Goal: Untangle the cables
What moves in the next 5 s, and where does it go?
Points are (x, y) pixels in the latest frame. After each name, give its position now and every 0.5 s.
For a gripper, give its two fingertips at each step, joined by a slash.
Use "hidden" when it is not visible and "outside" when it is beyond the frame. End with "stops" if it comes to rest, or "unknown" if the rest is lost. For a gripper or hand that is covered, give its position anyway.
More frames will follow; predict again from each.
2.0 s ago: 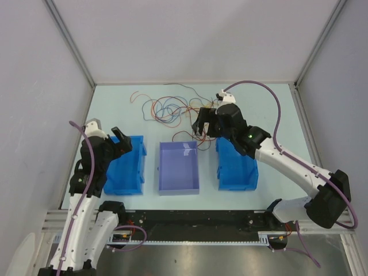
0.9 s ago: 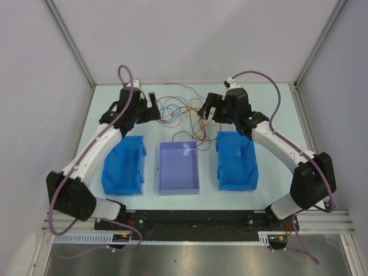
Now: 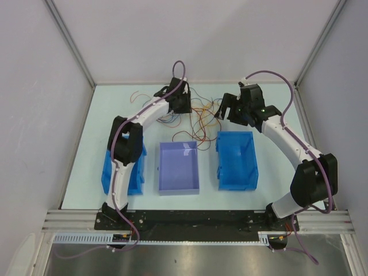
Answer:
yellow cable: (200, 108) (200, 108) (198, 80) (193, 72) (193, 76) (190, 77) (189, 72) (189, 72) (187, 69) (186, 68) (193, 61)
robot's left gripper: (185, 112)/(191, 112) (189, 103)/(189, 103) (186, 42)/(186, 42) (175, 37)/(175, 37) (177, 46)/(177, 46) (175, 45)/(175, 45) (172, 39)/(172, 39) (172, 40)/(172, 40) (168, 36)/(168, 36) (166, 36)/(166, 36) (170, 43)/(170, 43)
robot's right gripper: (216, 116)/(232, 120) (215, 118)/(231, 122) (211, 114)/(226, 117) (197, 110)/(212, 108) (188, 117)/(204, 114) (193, 112)/(210, 111) (194, 102)/(209, 100) (199, 102)/(205, 101) (200, 104)/(207, 103) (203, 101)/(203, 101) (202, 58)/(202, 58)

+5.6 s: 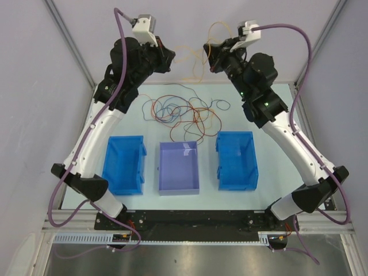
yellow cable: (200, 53) (185, 100) (160, 135) (132, 146) (125, 161) (127, 172) stops
robot's left gripper: (174, 53)/(174, 53) (167, 99)/(167, 99) (143, 127)/(143, 127) (120, 142)/(120, 142) (101, 150)/(124, 140) (102, 150)/(125, 140) (118, 142)/(140, 136) (128, 135)/(149, 133) (124, 140)/(145, 138) (122, 149)/(143, 147) (123, 149)/(144, 147)
robot's right gripper: (206, 45)/(206, 45) (187, 89)/(187, 89) (161, 121)/(161, 121) (132, 139)/(132, 139) (122, 147)/(130, 141) (127, 150)/(137, 143) (145, 138)/(157, 133) (196, 106)/(208, 107) (208, 108)/(220, 109) (209, 102)/(219, 104) (210, 103)/(217, 104)

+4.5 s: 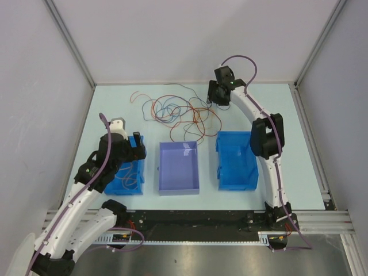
dark blue cable: (210, 105) (210, 105) (210, 105) (210, 105) (209, 104) (201, 93) (188, 98) (175, 103) stops
robot's left gripper: (122, 149)/(143, 147) (123, 149)/(144, 147) (123, 149)/(144, 147) (123, 149)/(144, 147) (123, 149)/(144, 147) (123, 149)/(144, 147) (122, 149)/(143, 146) (122, 149)/(143, 146) (124, 148)/(145, 145) (147, 116)/(165, 113) (165, 98)/(180, 96)
robot's right gripper: (209, 103)/(219, 104) (210, 103)/(218, 104) (209, 98)/(214, 99) (210, 100)/(213, 101) (211, 101)/(211, 101) (201, 63)/(201, 63) (193, 41)/(194, 41) (191, 92)/(206, 92) (171, 102)/(184, 102) (195, 110)/(209, 113) (203, 109)/(217, 112)

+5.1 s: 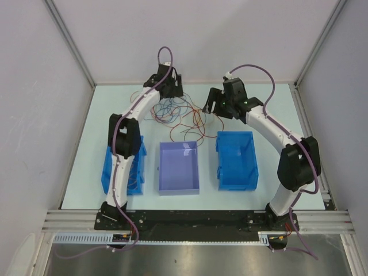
dark blue cable: (174, 103) (174, 103) (174, 103) (174, 102) (156, 45) (159, 65) (164, 101) (175, 136) (177, 161) (179, 168) (179, 168)
robot's left gripper: (165, 96)/(181, 94) (165, 102)/(177, 100) (171, 104)/(177, 103) (173, 100)/(173, 100) (158, 39)/(158, 39) (152, 52)/(152, 52) (163, 93)/(163, 93) (170, 131)/(170, 131) (171, 143)/(177, 138) (153, 139)/(170, 132) (128, 148)/(149, 144)
robot's right gripper: (204, 111)/(218, 114) (200, 119)/(213, 121) (200, 119)/(213, 121) (200, 121)/(213, 123) (198, 118)/(210, 120) (198, 117)/(210, 118) (201, 116)/(213, 118) (204, 114)/(217, 116) (207, 117)/(220, 119) (206, 118)/(219, 120) (201, 114)/(214, 116)

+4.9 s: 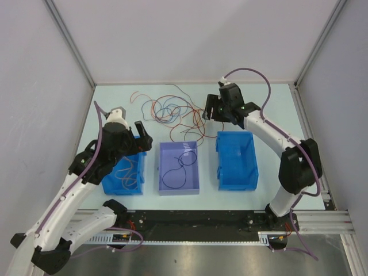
yellow cable: (205, 113) (205, 113) (205, 113) (205, 113) (205, 113) (202, 97) (189, 71) (177, 86) (165, 106) (169, 117) (179, 122)
robot's left gripper: (131, 143)/(151, 139) (127, 155)/(148, 152) (129, 155)/(149, 153) (130, 154)/(150, 152) (129, 154)/(149, 152) (129, 153)/(149, 151) (128, 152)/(148, 150) (126, 142)/(147, 141) (121, 99)/(143, 101) (128, 86)/(148, 97) (158, 100)/(170, 108)
robot's right gripper: (203, 116)/(216, 118) (201, 105)/(214, 107) (212, 100)/(224, 102) (216, 104)/(225, 106) (218, 105)/(220, 105) (211, 85)/(211, 85) (188, 31)/(188, 31) (176, 75)/(176, 75) (164, 82)/(164, 82) (167, 95)/(167, 95) (181, 99)/(181, 99)

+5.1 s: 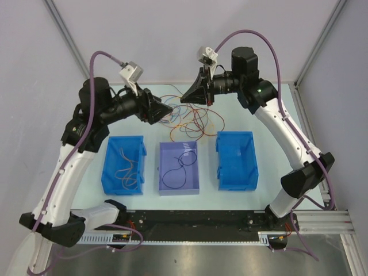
yellow cable: (180, 122) (178, 129) (177, 130) (151, 120) (135, 138) (125, 154) (125, 158) (125, 165) stops
robot's left gripper: (161, 100)/(172, 108) (173, 102)/(174, 102) (173, 106)/(173, 106) (140, 98)/(140, 98) (109, 110)/(109, 110) (111, 132)/(111, 132) (111, 134)/(111, 134) (101, 137)/(117, 131) (107, 135)/(125, 130) (126, 121)/(146, 117) (131, 132)/(150, 129)
robot's right gripper: (181, 100)/(181, 100) (179, 105)/(179, 105) (178, 110)/(179, 99) (177, 99)/(186, 85) (176, 97)/(187, 85) (176, 100)/(187, 90) (176, 101)/(186, 91) (175, 103)/(185, 93) (169, 104)/(181, 95) (180, 109)/(195, 106) (177, 122)/(191, 119)

